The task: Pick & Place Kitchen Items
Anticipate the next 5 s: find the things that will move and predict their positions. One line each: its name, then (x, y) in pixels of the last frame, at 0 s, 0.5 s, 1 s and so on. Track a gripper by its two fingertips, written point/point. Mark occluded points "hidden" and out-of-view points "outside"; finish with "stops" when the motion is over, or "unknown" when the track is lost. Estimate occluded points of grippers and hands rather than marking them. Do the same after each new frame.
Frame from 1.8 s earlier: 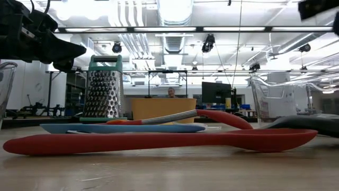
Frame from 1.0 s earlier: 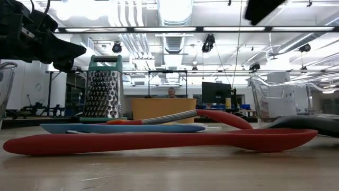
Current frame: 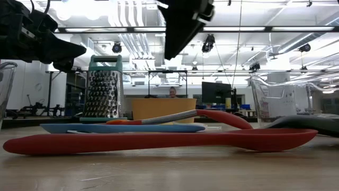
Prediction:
robot's right gripper: (168, 59)/(172, 57) (164, 66)/(167, 64) (164, 86)/(166, 82) (173, 101)/(172, 101) (181, 105)/(178, 105) (188, 124)/(185, 123) (189, 120)/(187, 119) (182, 124)/(179, 122) (184, 131)/(180, 129) (182, 129)/(182, 129) (185, 122)/(185, 122)

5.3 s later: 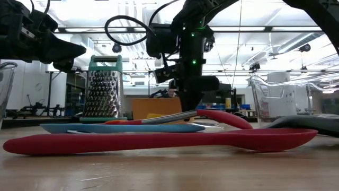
yellow silicone utensil with clear handle: (181, 121) (179, 115) (168, 90) (161, 78) (162, 88) (163, 97) hidden hidden hidden hidden hidden
robot's right gripper: (185, 121)/(185, 121) (184, 113)/(184, 113) (170, 86)/(170, 86) (163, 77)/(163, 77) (167, 99)/(168, 99) (168, 102)/(168, 102) (166, 99)/(167, 99) (143, 85)/(142, 82) (130, 98)/(127, 93) (140, 124)/(135, 118) (133, 133)/(129, 128)

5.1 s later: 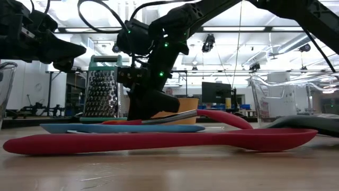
orange silicone utensil with clear handle: (139, 125) (134, 122) (139, 107) (146, 89) (158, 94) hidden hidden hidden hidden hidden hidden
robot's right gripper: (133, 134)/(129, 129) (128, 126)/(128, 125) (127, 97)/(127, 97) (143, 88)/(143, 88) (155, 96)/(155, 96) (161, 108)/(161, 108) (161, 97)/(162, 96) (155, 78)/(154, 79) (175, 113)/(171, 111) (186, 132)/(180, 126) (182, 133)/(178, 130)

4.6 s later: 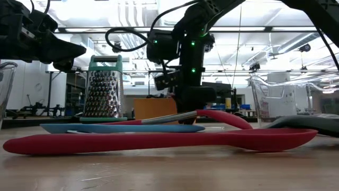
green silicone utensil with clear handle: hidden hidden (155, 126) (149, 114) (145, 90) (152, 82) hidden hidden hidden hidden hidden
robot's right gripper: (185, 132)/(180, 127) (181, 133)/(178, 130) (176, 132)/(176, 131) (172, 121)/(172, 121) (158, 88)/(158, 88) (171, 96)/(172, 96) (176, 109)/(177, 109) (174, 110)/(176, 109) (181, 93)/(182, 92) (186, 89)/(183, 89) (172, 112)/(169, 111)

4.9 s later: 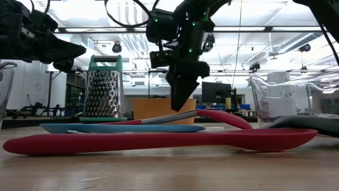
robot's right gripper: (175, 109)/(172, 108) (173, 125)/(168, 124) (175, 134)/(172, 132) (170, 130)/(170, 130) (169, 121)/(169, 121) (162, 127)/(162, 126) (169, 139)/(168, 137) (168, 138)/(168, 137) (165, 135)/(164, 134) (165, 135)/(164, 134) (165, 130)/(164, 130)

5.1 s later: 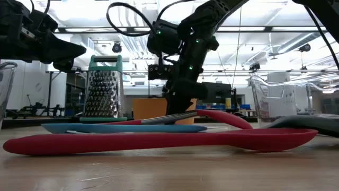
pink silicone utensil with clear handle: (191, 129) (179, 97) (166, 65) (176, 77) (175, 80) (173, 81) (172, 87) (170, 94) hidden hidden hidden
robot's right gripper: (166, 126)/(165, 126) (157, 101)/(157, 101) (144, 57)/(144, 57) (155, 70)/(155, 70) (155, 74)/(155, 74) (152, 73)/(152, 73) (146, 69)/(146, 69) (150, 86)/(151, 86) (146, 78)/(149, 79) (145, 55)/(146, 59) (170, 9)/(170, 9)

